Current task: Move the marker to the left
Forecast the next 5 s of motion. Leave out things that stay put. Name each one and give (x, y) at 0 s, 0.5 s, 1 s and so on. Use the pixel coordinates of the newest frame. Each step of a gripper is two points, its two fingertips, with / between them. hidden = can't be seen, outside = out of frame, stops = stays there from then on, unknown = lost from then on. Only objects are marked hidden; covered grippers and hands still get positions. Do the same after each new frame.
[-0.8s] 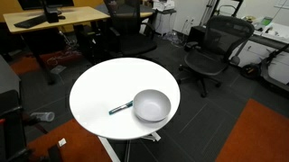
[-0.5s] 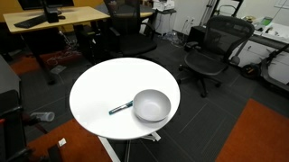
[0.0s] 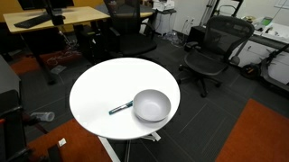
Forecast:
gripper: (60, 23)/(41, 7) (75, 39)/(61, 25) (82, 58)/(72, 45) (88, 72)/(81, 59) (94, 85)/(88, 71) (107, 95)/(101, 81) (120, 102)/(113, 89) (129, 107)/(122, 94) (130, 110)/(123, 97) (129, 112)/(122, 98) (127, 114)/(120, 101)

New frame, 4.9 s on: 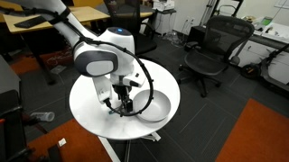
teal marker: (121, 108) (122, 106) (122, 104) (123, 97) (126, 84) (131, 80) (135, 81) (138, 85) (141, 88) stops
gripper: (128, 113)/(121, 100) (125, 113)/(121, 105) (124, 109)/(123, 107) (126, 99)/(124, 97) (127, 85)/(125, 83) (132, 80)/(131, 78) (138, 84)/(137, 82) (143, 84)/(141, 80) (141, 81)/(137, 72) (131, 77)/(126, 67) (112, 77)/(107, 65)

